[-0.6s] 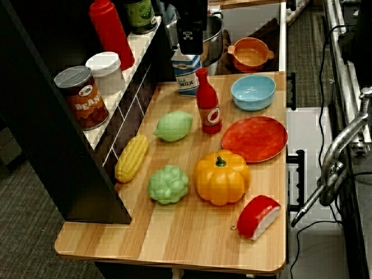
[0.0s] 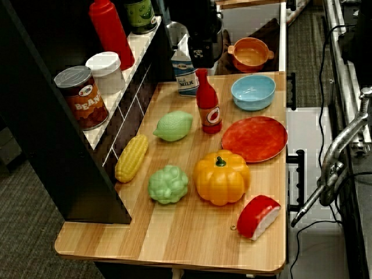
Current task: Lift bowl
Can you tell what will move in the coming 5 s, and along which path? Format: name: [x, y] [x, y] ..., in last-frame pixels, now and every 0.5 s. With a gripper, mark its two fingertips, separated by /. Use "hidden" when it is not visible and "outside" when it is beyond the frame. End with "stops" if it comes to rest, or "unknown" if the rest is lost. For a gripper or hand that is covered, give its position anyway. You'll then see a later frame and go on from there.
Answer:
black robot gripper: [203, 67]/[203, 56] [239, 65]/[239, 54] [275, 64]/[274, 53] [291, 62]/[289, 51] [268, 58]/[267, 48] [256, 61]/[256, 50] [258, 68]/[257, 56] [259, 75]/[258, 62] [253, 84]/[253, 70] [245, 94]/[245, 80] [240, 100]/[240, 87]

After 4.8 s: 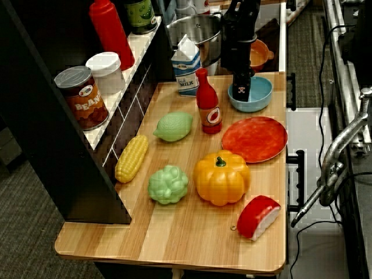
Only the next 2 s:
light blue bowl: [251, 94] [245, 98] [240, 101] [236, 70] [233, 14]
black robot gripper: [241, 101]/[241, 85] [239, 99]/[239, 89] [238, 98]/[238, 92] [235, 63]/[235, 59] [231, 5]/[231, 2]

